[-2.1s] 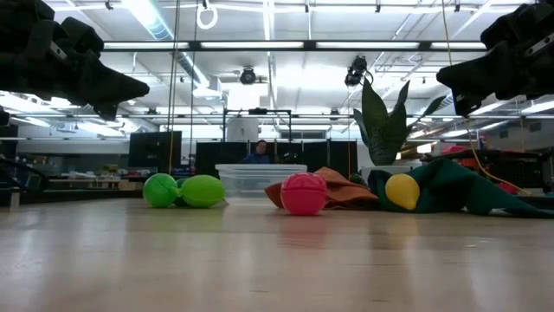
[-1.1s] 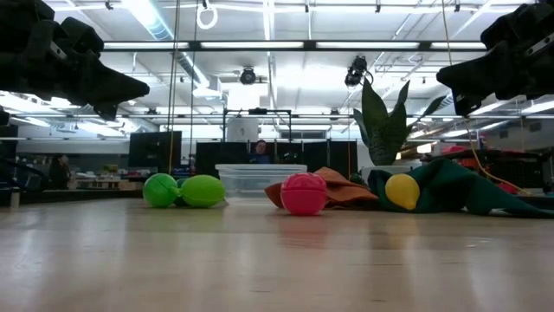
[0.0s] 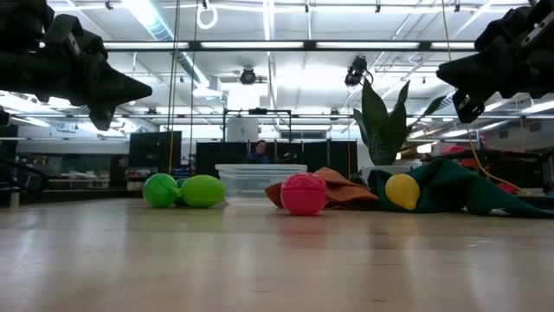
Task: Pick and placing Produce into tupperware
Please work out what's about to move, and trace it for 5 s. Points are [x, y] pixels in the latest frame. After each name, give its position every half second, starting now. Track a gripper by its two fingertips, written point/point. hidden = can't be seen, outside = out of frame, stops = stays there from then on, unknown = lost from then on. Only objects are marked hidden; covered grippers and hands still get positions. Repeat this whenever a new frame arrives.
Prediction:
robot's left gripper: [150, 94]/[150, 94] [152, 85]/[151, 84] [146, 19]/[145, 18] outside outside outside [149, 24]/[148, 23] [144, 82]/[144, 82] [156, 93]/[157, 93] stops
robot's right gripper: [438, 71]/[438, 71] [430, 41]/[430, 41] outside outside outside outside outside outside [418, 37]/[418, 37] [450, 67]/[450, 67] [461, 136]/[463, 138]

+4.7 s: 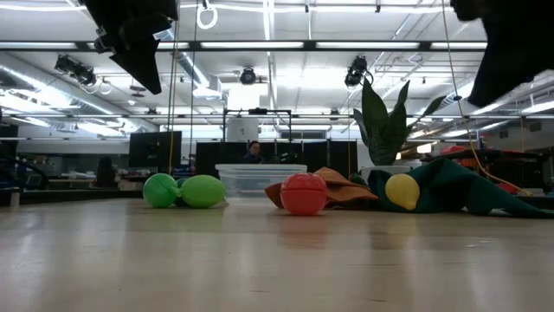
yellow toy lemon: [403, 192] [403, 192] [403, 192] [403, 192] [403, 192] [403, 192] [397, 192] [380, 172] [348, 137] [316, 102] [288, 96]
robot's left gripper: [157, 93]/[159, 93] [159, 92]/[160, 92] [161, 91]/[162, 91] [165, 90]/[166, 90] [166, 89]/[168, 89] [167, 89]/[168, 89] [167, 89]/[168, 89] [168, 89]/[169, 89] stops
robot's right gripper: [471, 104]/[471, 104] [434, 146]/[438, 149] [405, 156]/[419, 157] [398, 170]/[417, 171] [392, 183]/[411, 185] [381, 193]/[399, 196] [377, 201]/[391, 205] [361, 178]/[370, 184] [332, 134]/[338, 142] [298, 94]/[304, 100] [283, 83]/[290, 86]

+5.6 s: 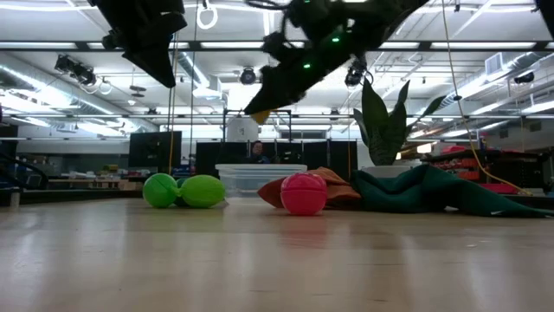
yellow toy lemon: [259, 113] [257, 144] [266, 168] [273, 175] [275, 179] [277, 183] hidden hidden hidden hidden hidden
robot's right gripper: [245, 112]/[252, 111] [244, 153]/[252, 150] [250, 169]/[258, 168] [256, 177]/[264, 176] [258, 179]/[266, 178] [262, 182]/[270, 181] [266, 185]/[274, 185] [266, 186]/[274, 185] [267, 187]/[276, 185] [246, 143]/[255, 143] [262, 93]/[267, 97]

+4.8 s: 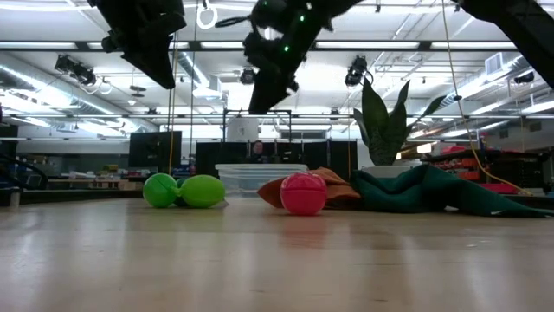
robot's left gripper: [170, 88]/[173, 88] [170, 88]/[173, 88] [167, 81]/[169, 82] [165, 72]/[166, 71] [166, 71]/[168, 70] [180, 54]/[177, 51] stops
robot's right gripper: [251, 111]/[258, 113] [290, 65]/[292, 72] [322, 2]/[325, 15] [362, 5]/[367, 17] [361, 96]/[368, 111] [333, 144]/[342, 148] [323, 156]/[330, 160] [315, 173]/[322, 176] [298, 184]/[309, 187] [291, 195]/[302, 198] [291, 193]/[299, 196]

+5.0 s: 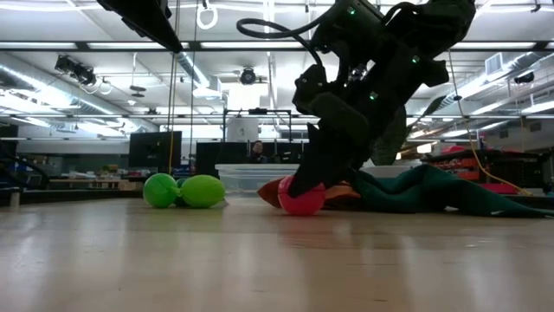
round red toy fruit: [301, 194] [284, 175] [264, 140] [268, 143] [268, 132] [267, 139] [260, 153] [258, 166] [264, 175] [269, 184] [270, 186]
robot's left gripper: [178, 52]/[175, 48] [178, 51]/[175, 48] [179, 50]/[176, 46] [160, 28]/[158, 22] [146, 61]/[144, 57] [161, 79]/[162, 77] [171, 80]/[173, 79] [175, 89]/[177, 87] [180, 83]/[181, 81] stops
robot's right gripper: [291, 193]/[299, 196] [274, 172]/[282, 176] [255, 139]/[264, 142] [258, 144]/[268, 145] [256, 129]/[267, 131] [259, 133]/[271, 135] [254, 155]/[267, 156] [249, 167]/[262, 166] [254, 173]/[267, 174] [258, 181]/[271, 181] [260, 183]/[273, 183]

